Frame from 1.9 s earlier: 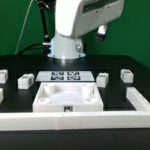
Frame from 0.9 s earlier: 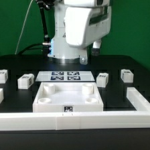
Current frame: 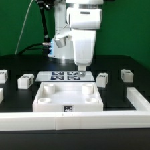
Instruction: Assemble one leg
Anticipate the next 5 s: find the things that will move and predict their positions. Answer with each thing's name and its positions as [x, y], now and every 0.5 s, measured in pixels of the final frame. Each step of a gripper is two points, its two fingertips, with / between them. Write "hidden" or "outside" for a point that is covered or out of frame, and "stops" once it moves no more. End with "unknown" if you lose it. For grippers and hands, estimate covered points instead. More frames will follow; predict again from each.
white square tabletop: [68, 98] [68, 98] [68, 98] [68, 98] [68, 98] [69, 99] [70, 99] [83, 100] [97, 101] [104, 102] [106, 103]
gripper: [81, 75]/[80, 67] [78, 79]/[75, 70] [74, 85]/[72, 76] [71, 93]/[69, 84] [70, 92]/[69, 86] [69, 89]/[69, 89] [70, 89]/[69, 89] [88, 90]/[87, 89] [90, 91]/[90, 90] [99, 93]/[98, 93] [100, 94]/[99, 92]

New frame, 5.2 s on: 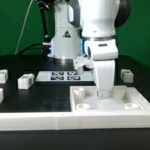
gripper: [100, 96]/[98, 91] [101, 98]/[97, 89] [105, 81]/[102, 74] [103, 77]/[105, 70] [101, 77]/[114, 72] [103, 76]/[122, 72] [117, 73]/[137, 70] [126, 72]/[145, 69] [122, 73]/[141, 72] [118, 75]/[136, 74] [116, 78]/[134, 77]

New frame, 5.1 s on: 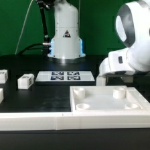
white table leg with markers: [127, 76] [127, 76] [125, 76] [125, 72] [124, 58] [122, 59] [121, 61] [119, 61] [121, 63] [125, 66] [127, 69]
gripper: [116, 78]/[134, 77] [117, 77]/[134, 76] [121, 77]/[129, 76] [121, 74]/[129, 74] [121, 57]/[129, 56] [122, 62]/[131, 61] [117, 60]/[126, 59] [115, 59]/[124, 58] [113, 57]/[123, 56] [116, 62]/[126, 60] [125, 67]/[136, 65]

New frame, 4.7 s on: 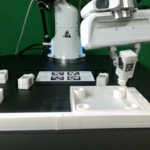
white table leg with markers: [127, 67] [128, 71] [128, 75] [131, 83] [134, 86] [138, 87] [136, 86] [135, 87] [134, 90] [133, 92] [133, 92]
gripper: [121, 65]/[131, 63] [123, 65]/[134, 65] [122, 73]/[133, 71] [125, 81]/[136, 79] [129, 84]/[140, 82] [133, 83]/[144, 82] [130, 82]/[141, 80] [128, 85]/[139, 83] [127, 89]/[138, 88] [121, 90]/[143, 88] [120, 91]/[144, 88]

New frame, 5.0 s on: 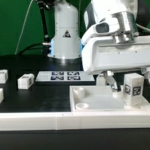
gripper: [120, 91]/[144, 88] [119, 87]/[144, 84] [122, 88]/[146, 83] [124, 88]/[149, 81] [129, 86]/[141, 83] [127, 86]/[140, 84] [127, 86]/[140, 86] [133, 85]/[142, 88] [128, 84]/[146, 88] [123, 86]/outside [125, 87]/outside

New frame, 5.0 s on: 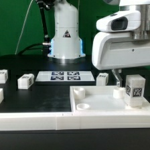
gripper: [125, 87]/outside [129, 86]/[148, 84] [130, 86]/[142, 85] [127, 86]/[141, 86] [131, 86]/[142, 87] [133, 85]/[142, 88] [126, 85]/outside [122, 86]/outside [122, 88]/[147, 83] [129, 87]/[140, 85] [127, 86]/[141, 85]

